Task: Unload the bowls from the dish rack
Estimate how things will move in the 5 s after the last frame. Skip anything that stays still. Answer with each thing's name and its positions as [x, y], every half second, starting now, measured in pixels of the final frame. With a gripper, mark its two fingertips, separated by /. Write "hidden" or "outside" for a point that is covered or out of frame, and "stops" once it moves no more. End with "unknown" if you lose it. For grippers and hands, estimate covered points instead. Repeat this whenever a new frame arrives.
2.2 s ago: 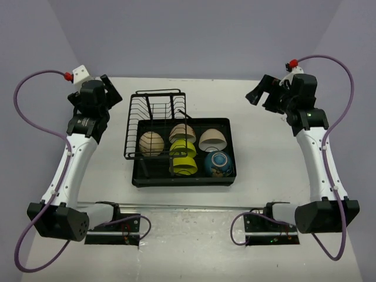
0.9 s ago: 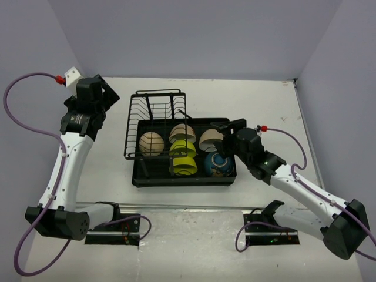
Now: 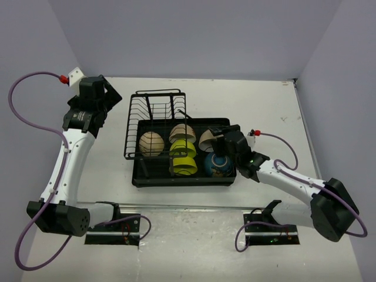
cream bowl: [213, 140] [212, 140] [212, 141] [213, 141] [216, 141] [221, 116] [262, 112] [291, 127] [293, 135] stops
robot's left gripper: [94, 109]/[113, 94] [96, 109]/[114, 94] [99, 117]/[117, 102] [102, 128]/[119, 114] [103, 127]/[120, 113] [105, 126]/[121, 112] [99, 124]/[116, 110] [98, 122]/[116, 109] [98, 122]/[116, 109] stops
robot's right gripper: [210, 127]/[211, 140] [210, 134]/[210, 135] [211, 135]/[211, 136] [207, 134]/[207, 134] [212, 136]/[212, 137] [215, 116]/[216, 117] [264, 76]/[264, 76] [284, 124]/[285, 124] [284, 130]/[284, 130] [284, 129]/[286, 130] [279, 119]/[287, 123]

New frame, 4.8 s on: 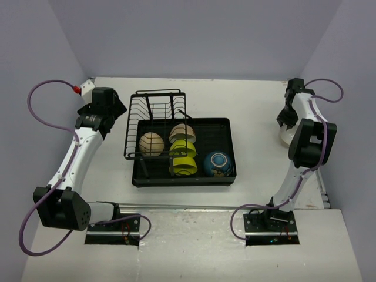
robot's left gripper: [100, 121]/[118, 108] [100, 121]/[118, 108] [99, 121]/[117, 108] [94, 123]/[111, 108] [92, 124]/[109, 108] [92, 124]/[109, 108] [92, 124]/[109, 108] [93, 124]/[110, 108] [94, 124]/[111, 108] stops
robot's right gripper: [282, 127]/[287, 130] [271, 100]/[282, 106] [221, 99]/[222, 110] [192, 121]/[191, 131] [186, 127]/[186, 135] [187, 131]/[187, 140] [185, 129]/[185, 136] [183, 129]/[183, 130] [183, 129]/[183, 129] [185, 129]/[185, 130] [185, 123]/[185, 123]

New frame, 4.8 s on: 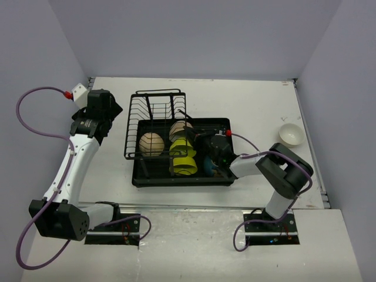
beige bowl with white inside: [182, 132] [184, 129] [187, 126] [191, 125] [195, 126] [205, 125] [213, 111] [244, 107] [255, 114] [265, 123] [275, 129]
robot's right gripper: [184, 127]/[184, 128] [188, 118]/[188, 119] [188, 118]/[188, 118] [192, 115]/[192, 116] [195, 120]/[195, 120] [205, 118]/[205, 119] [210, 105]/[210, 106] [240, 99]/[240, 99] [254, 111]/[254, 112] [259, 117]/[259, 118] [277, 120]/[277, 120]

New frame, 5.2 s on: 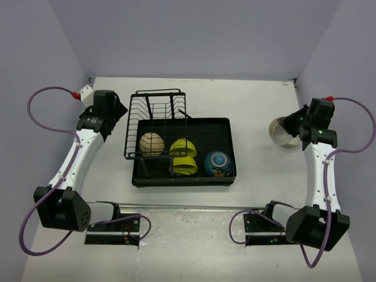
beige bowl with white inside: [281, 130] [285, 130] [282, 135] [277, 148] [275, 157] [274, 159] [274, 158] [283, 161] [286, 161] [289, 161] [289, 161]
robot's right gripper: [280, 120]/[280, 120] [283, 120]/[283, 120] [280, 124]/[280, 125] [272, 136]/[273, 136] [272, 145]/[272, 146] [267, 148]/[267, 149] [265, 148]/[266, 149] [274, 153]/[274, 153] [278, 152]/[279, 152] [280, 150]/[283, 153] [264, 131]/[272, 138]

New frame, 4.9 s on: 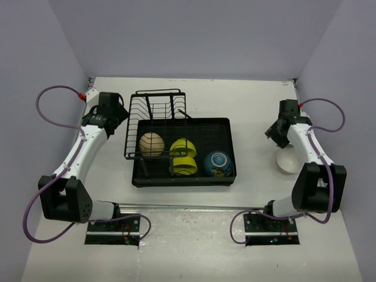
lime green bowl: [183, 149] [183, 149] [183, 149] [183, 149] [183, 149] [182, 148] [183, 147] [183, 147] [183, 146] [181, 142] [180, 140]
robot's right gripper: [270, 138]/[277, 144] [241, 107]/[245, 115] [204, 132]/[204, 142] [180, 142]/[182, 152] [183, 142]/[184, 151] [182, 142]/[183, 148] [180, 144]/[180, 144] [182, 143]/[182, 143] [183, 141]/[183, 141] [180, 134]/[180, 134] [181, 133]/[181, 133]

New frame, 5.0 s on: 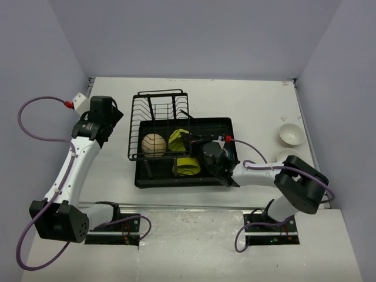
lime green bowl: [180, 140] [187, 134] [203, 116] [231, 94] [254, 96] [276, 104] [282, 107] [282, 110] [289, 114] [291, 128] [291, 133]
robot's left gripper: [99, 131]/[114, 115] [99, 132]/[114, 115] [98, 132]/[113, 116] [96, 133]/[112, 118] [94, 126]/[111, 111] [96, 123]/[114, 109] [99, 122]/[117, 110] [99, 122]/[117, 110] [101, 124]/[119, 112] stops
robot's right gripper: [181, 133]/[181, 133] [188, 128]/[188, 128] [198, 111]/[198, 111] [225, 90]/[225, 90] [250, 91]/[250, 91] [273, 98]/[273, 98] [272, 103]/[273, 104] [273, 106]/[273, 106] [280, 106]/[281, 106] [280, 126]/[281, 126] [283, 128]/[283, 128]

